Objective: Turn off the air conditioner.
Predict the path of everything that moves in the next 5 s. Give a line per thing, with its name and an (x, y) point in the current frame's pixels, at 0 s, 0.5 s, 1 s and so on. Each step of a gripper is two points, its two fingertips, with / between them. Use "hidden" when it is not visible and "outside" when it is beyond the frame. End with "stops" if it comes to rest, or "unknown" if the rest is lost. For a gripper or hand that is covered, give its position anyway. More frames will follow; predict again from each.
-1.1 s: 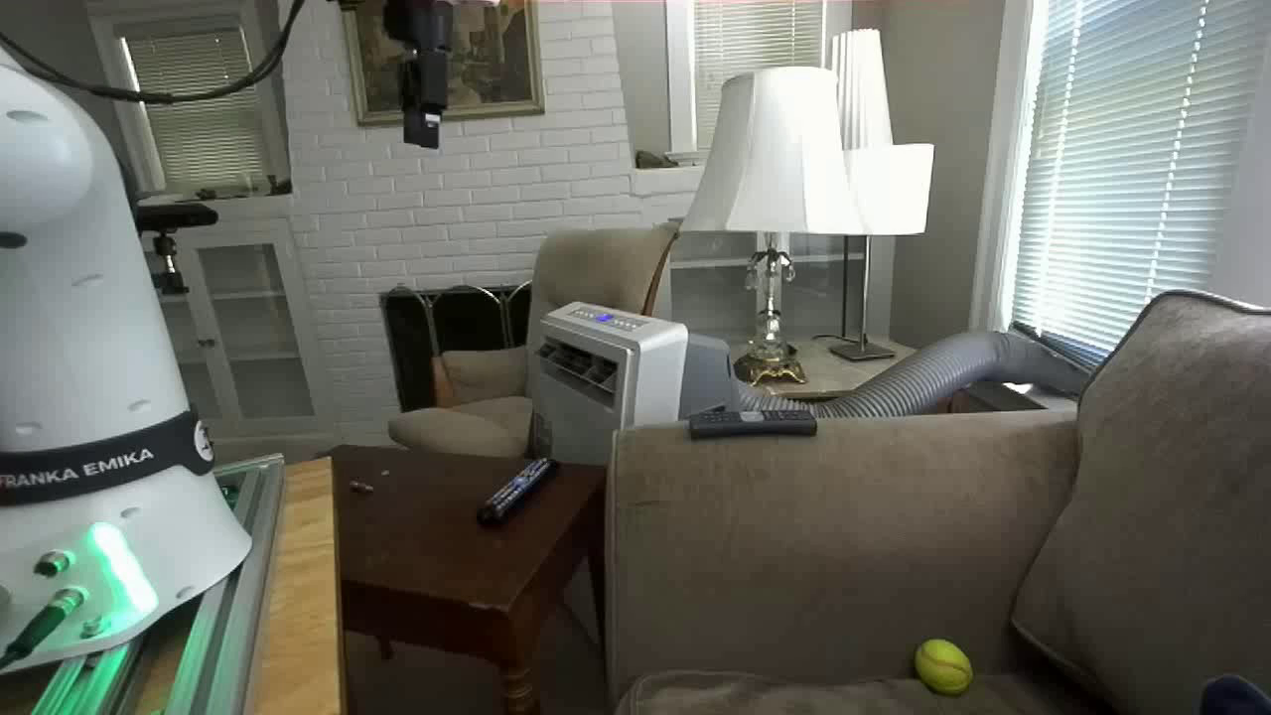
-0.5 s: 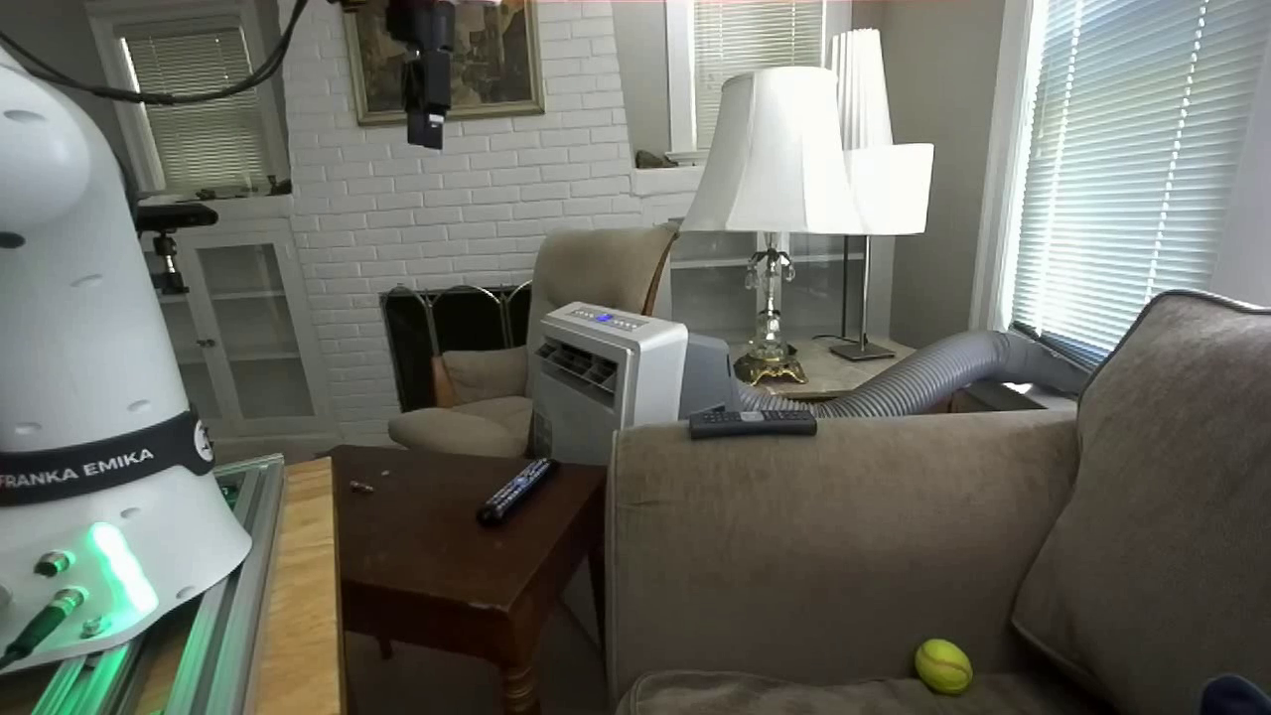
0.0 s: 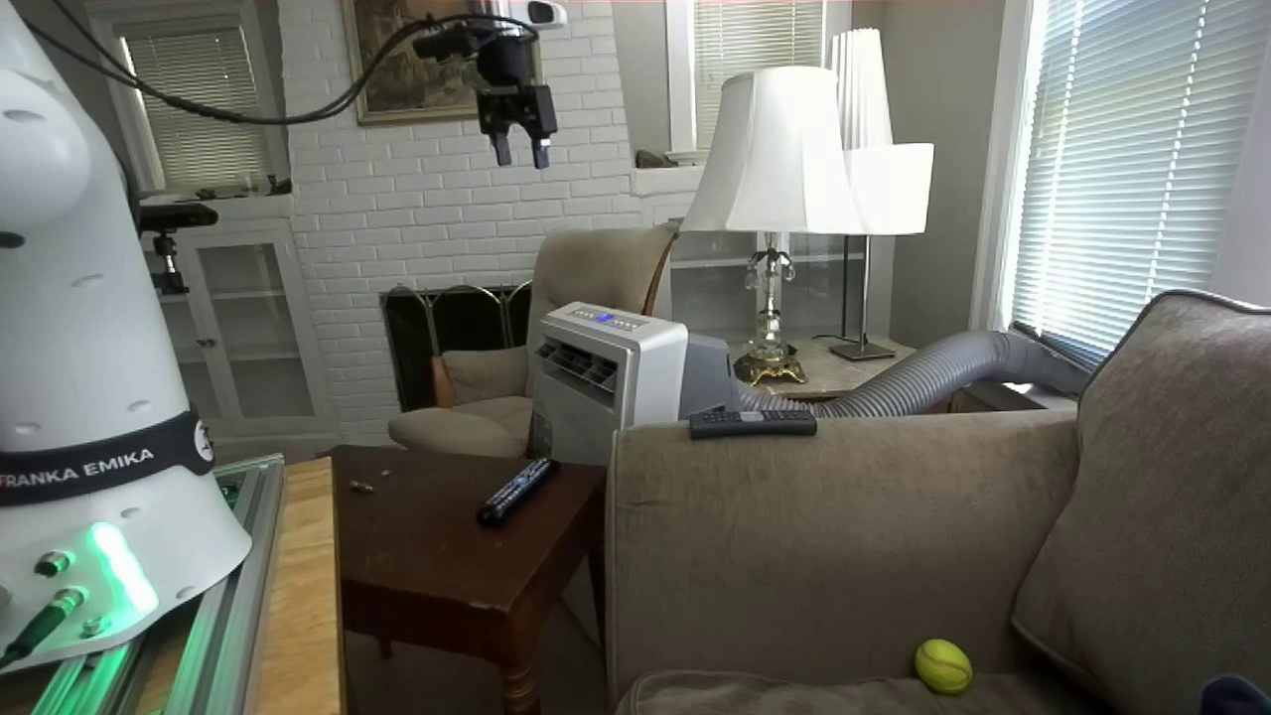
gripper: (543, 167)/(508, 166) (574, 200)/(546, 200) (552, 227)/(547, 228) (566, 255)/(566, 255) (570, 273)/(570, 274) (569, 288)/(568, 288) (571, 297)/(571, 298) (570, 300)/(569, 300) stops

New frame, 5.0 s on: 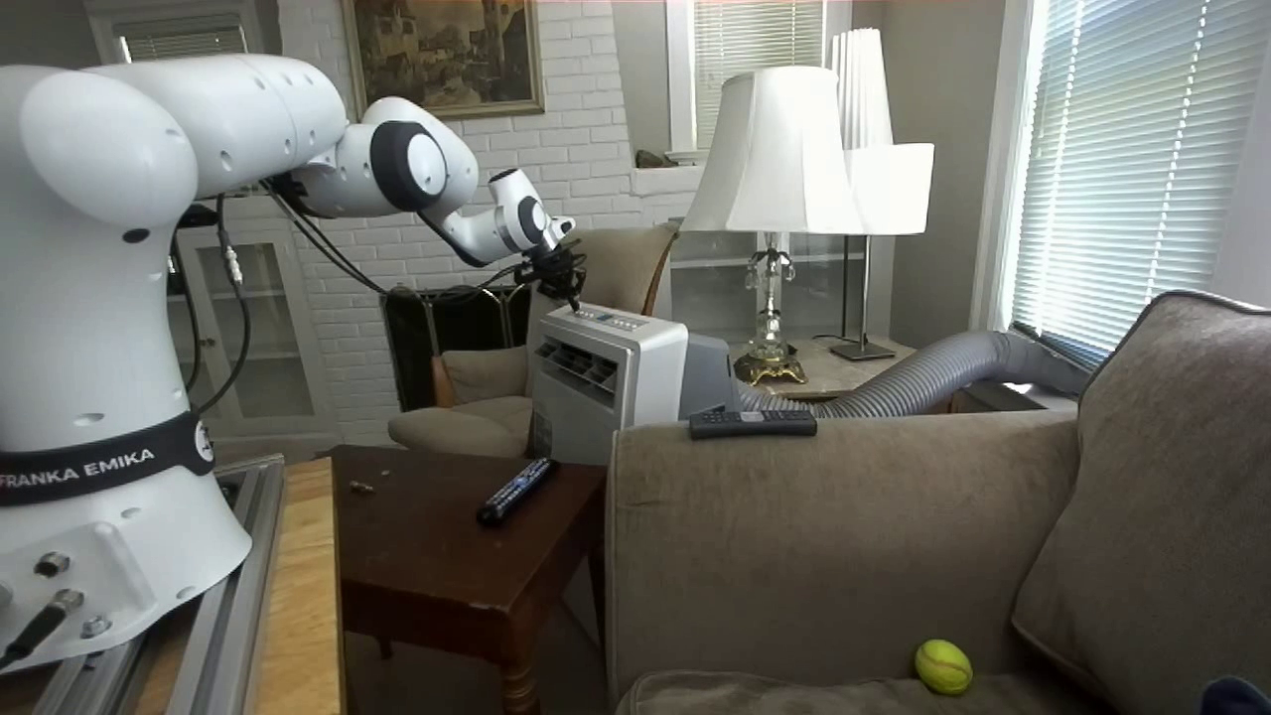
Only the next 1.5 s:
gripper: (577, 307)/(576, 307) (576, 278)/(576, 278) (590, 199)/(582, 200) (585, 99)/(554, 107)

